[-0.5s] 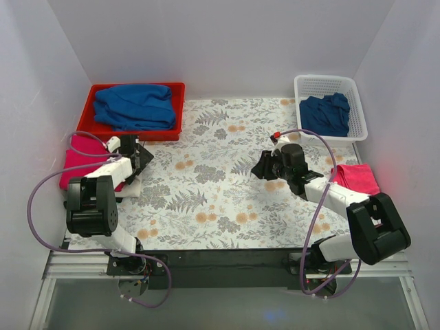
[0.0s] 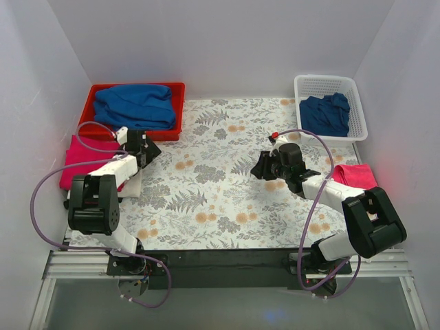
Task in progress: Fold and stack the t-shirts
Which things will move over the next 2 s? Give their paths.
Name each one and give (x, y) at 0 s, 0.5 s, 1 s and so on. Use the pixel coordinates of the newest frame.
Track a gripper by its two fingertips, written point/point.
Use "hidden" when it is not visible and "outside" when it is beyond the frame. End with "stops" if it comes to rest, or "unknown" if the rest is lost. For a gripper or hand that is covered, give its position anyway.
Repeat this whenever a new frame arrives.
folded magenta t-shirt: (93, 163) (98, 162) stops
robot's left gripper: (137, 168)/(154, 153) (141, 162)/(159, 151) (147, 166)/(166, 155) (143, 169)/(161, 156) (149, 162)/(169, 149)

